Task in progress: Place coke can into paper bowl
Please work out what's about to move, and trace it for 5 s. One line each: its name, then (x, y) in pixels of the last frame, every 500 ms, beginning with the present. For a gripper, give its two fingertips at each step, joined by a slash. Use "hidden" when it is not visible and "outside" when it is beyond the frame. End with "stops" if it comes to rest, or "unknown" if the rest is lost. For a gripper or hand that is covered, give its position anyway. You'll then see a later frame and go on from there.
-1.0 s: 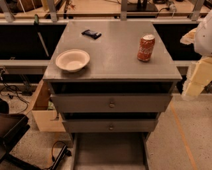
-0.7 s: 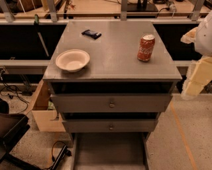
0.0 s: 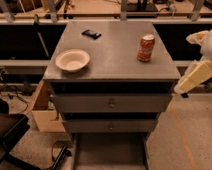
robot gripper: (177, 90)/(188, 39) (169, 76)/(189, 32) (160, 59)/(187, 22) (155, 56)/(181, 23) (149, 52)/(174, 24) (144, 51)/(168, 25) (142, 52)/(163, 29) (141, 51)/(158, 32) (140, 48)/(150, 36) (140, 47)/(148, 37) (138, 45)/(145, 36)

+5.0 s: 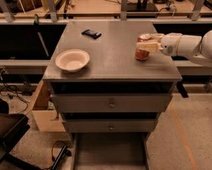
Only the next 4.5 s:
red coke can: (143, 47) (136, 36) (123, 33) (106, 37) (93, 42) (82, 42) (76, 44) (74, 47) (74, 51) (73, 51)
robot gripper: (138, 45)/(145, 36) (131, 34)/(139, 24) (116, 32)/(124, 21) (100, 35)/(107, 24) (86, 40)/(92, 29) (75, 41)/(81, 30) (69, 43)/(75, 32) (67, 46)/(72, 35) (67, 51)/(72, 39) (66, 51)/(72, 39)

